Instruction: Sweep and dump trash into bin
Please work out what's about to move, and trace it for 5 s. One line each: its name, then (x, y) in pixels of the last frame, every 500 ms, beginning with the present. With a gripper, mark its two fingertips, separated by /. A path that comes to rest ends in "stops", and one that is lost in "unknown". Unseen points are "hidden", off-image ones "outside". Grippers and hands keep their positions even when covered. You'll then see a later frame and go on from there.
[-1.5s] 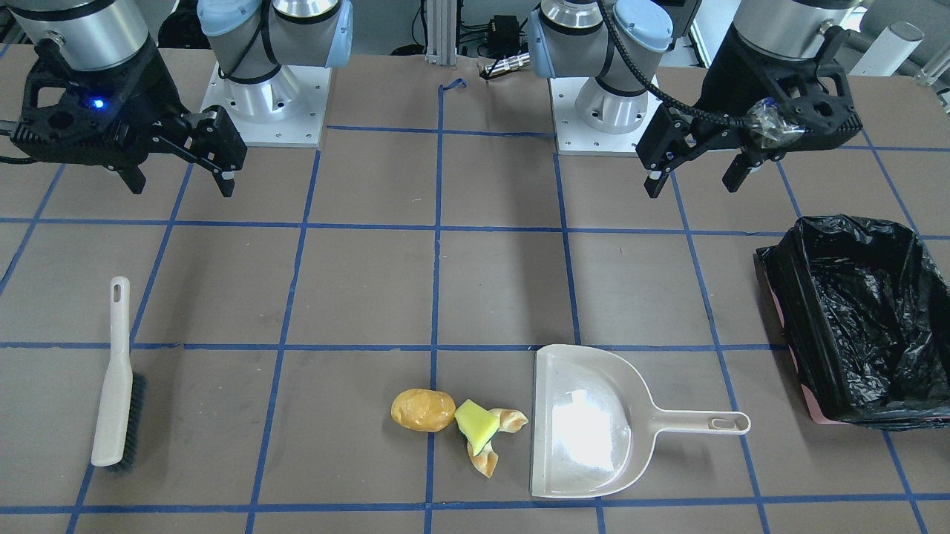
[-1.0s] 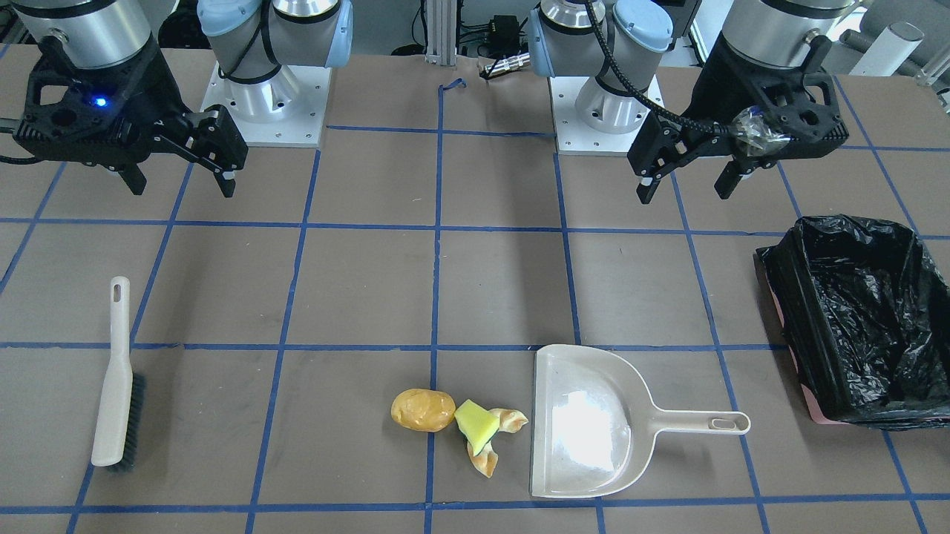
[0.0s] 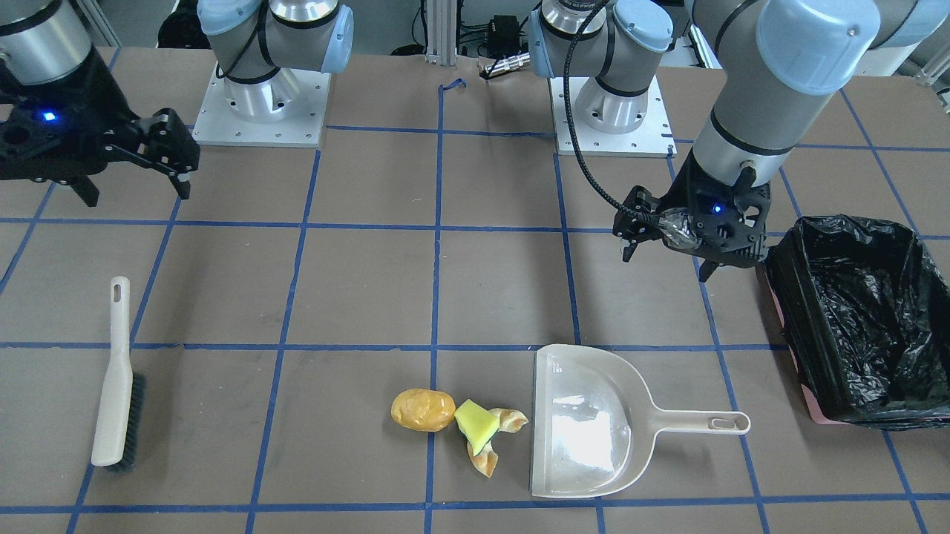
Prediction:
robot's left gripper: (696, 278)/(627, 259) (711, 355)/(651, 315) (704, 413)/(664, 357) (730, 425)/(695, 367) (730, 434)/(699, 374) (717, 458)/(697, 396) (700, 454)/(687, 396) (692, 444)/(683, 400) (690, 435)/(685, 413) (701, 434)/(696, 413) (700, 433)/(696, 412)
robot's right gripper: (184, 196)/(99, 203) (106, 219)/(25, 231) (115, 257)/(45, 268) (129, 284)/(65, 296) (139, 309)/(80, 321) (142, 311)/(85, 321) (143, 311)/(95, 319) (144, 312)/(101, 320) (143, 312)/(104, 319) (132, 315)/(115, 317) (125, 317)/(107, 320)

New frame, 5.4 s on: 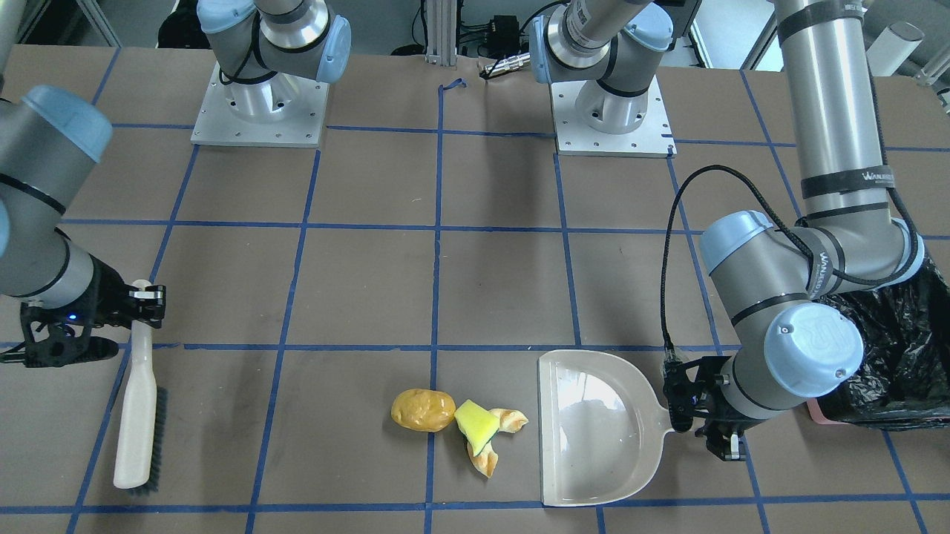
white hand brush: (140, 390) (215, 383) (291, 376) (353, 370) (372, 365) (395, 367) (422, 373) (448, 380) (476, 385) (506, 388) (534, 387)
golden-brown potato: (423, 409) (423, 409) (423, 409) (423, 409) (423, 409) (434, 415) (452, 426) (471, 436) (496, 443) (525, 449) (550, 451)
yellow sponge piece: (477, 424) (477, 424) (477, 424) (477, 424) (477, 424) (485, 425) (499, 427) (513, 429) (536, 433) (565, 438) (591, 442)
curved croissant: (494, 441) (494, 441) (494, 441) (494, 441) (494, 441) (499, 442) (507, 444) (514, 447) (533, 452) (560, 458) (582, 463)
robot's right gripper: (155, 322)/(137, 325) (258, 322)/(240, 323) (337, 310)/(321, 310) (377, 302)/(361, 301) (396, 296)/(380, 295) (413, 296)/(398, 294) (439, 306)/(424, 303) (473, 316)/(458, 313) (500, 322)/(485, 319) (530, 327)/(514, 324) (557, 322)/(542, 319)

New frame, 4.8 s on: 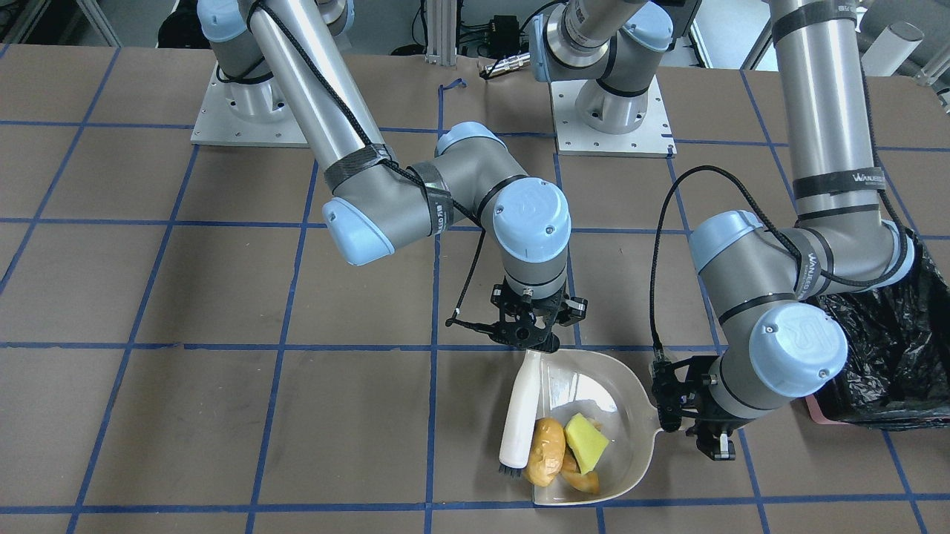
white hand brush: (525, 390) (552, 382) (576, 374) (549, 372) (522, 369) (486, 366) (428, 361) (429, 367) (460, 381) (492, 391) (521, 384)
golden-brown potato: (545, 452) (560, 447) (574, 441) (563, 425) (552, 410) (542, 399) (533, 399) (530, 399) (529, 399) (532, 399) (555, 399)
yellow sponge piece: (585, 442) (603, 441) (620, 441) stops
curved croissant: (577, 463) (590, 462) (603, 461) stops
robot's right gripper: (548, 323)/(533, 320) (578, 316)/(563, 314) (595, 307)/(579, 306) (592, 307)/(576, 305) (569, 299)/(553, 296) (504, 285)/(487, 282) (431, 272)/(413, 270) (462, 298)/(446, 296) (493, 314)/(478, 313) (510, 327)/(495, 324) (543, 323)/(528, 320)

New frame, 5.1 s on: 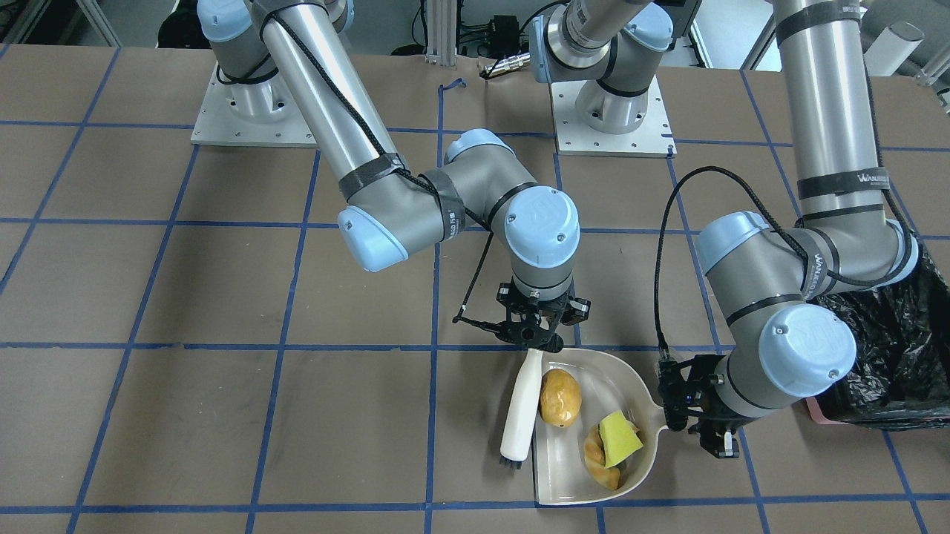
white hand brush: (527, 383) (542, 383) (554, 385) (519, 394) (396, 401) (269, 408) (187, 403) (119, 395) (106, 395) stops
white dustpan: (632, 426) (632, 426) (632, 426) (632, 426) (636, 408) (640, 389) (746, 337) (885, 275) hidden hidden hidden
golden-brown potato: (560, 399) (573, 400) (586, 401) (586, 402) (602, 379) (618, 355) (728, 305) (868, 246) (875, 256) (852, 280) (834, 295)
yellow sponge piece: (620, 439) (622, 440) (623, 441) (625, 441) (638, 422) (651, 404) (762, 352) (905, 290) hidden hidden hidden
curved croissant: (604, 458) (603, 458) (601, 458) (603, 458) (614, 441) (625, 423) (735, 372) (877, 311) hidden hidden hidden
robot's left gripper: (689, 430)/(685, 409) (689, 430)/(685, 409) (689, 430)/(685, 409) (690, 430)/(686, 409) (682, 431)/(677, 410) (685, 397)/(678, 374) (820, 324)/(811, 300) outside outside outside outside
robot's right gripper: (550, 322)/(535, 318) (578, 318)/(563, 314) (574, 319)/(559, 316) (541, 326)/(525, 324) (441, 326)/(424, 324) (303, 334)/(285, 332) (204, 331)/(185, 331) (142, 325)/(124, 326) (133, 332)/(116, 333) stops

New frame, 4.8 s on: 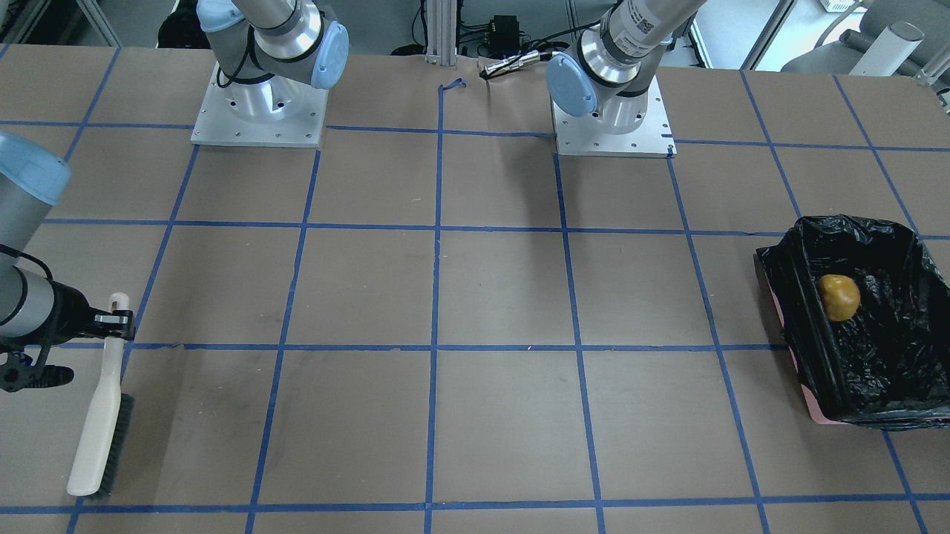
white dustpan: hidden hidden (949, 341) (902, 362) (807, 404) (715, 443) (686, 437) (657, 430) (635, 425) stops
golden-brown potato: (837, 297) (829, 293) (820, 288) (816, 286) (816, 286) (816, 286) hidden hidden hidden hidden hidden
robot's left gripper: outside outside outside outside (894, 472)/(897, 449) (793, 465)/(788, 441) (717, 464)/(711, 442) (693, 449)/(690, 427) (695, 439)/(693, 417) (692, 440)/(687, 405) (717, 406)/(696, 344)
robot's right gripper: (133, 334)/(116, 334) (136, 333)/(119, 334) (145, 334)/(107, 333) (122, 325)/(58, 323) (84, 283)/(8, 273) (156, 253)/(72, 249) (188, 228)/(104, 227) (224, 212)/(142, 216) (229, 209)/(147, 213) stops

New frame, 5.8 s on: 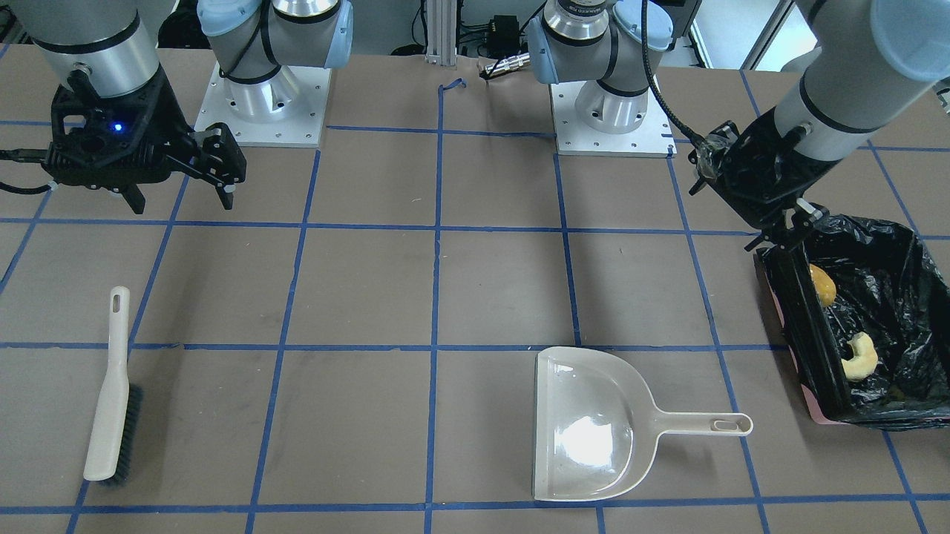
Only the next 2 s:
robot's left gripper: (744, 247)/(694, 195) (747, 204)/(680, 176) (744, 219)/(672, 213) (705, 211)/(634, 208) (700, 208)/(628, 205)
robot's right gripper: (229, 205)/(148, 209) (231, 203)/(151, 206) (234, 195)/(154, 195) stops

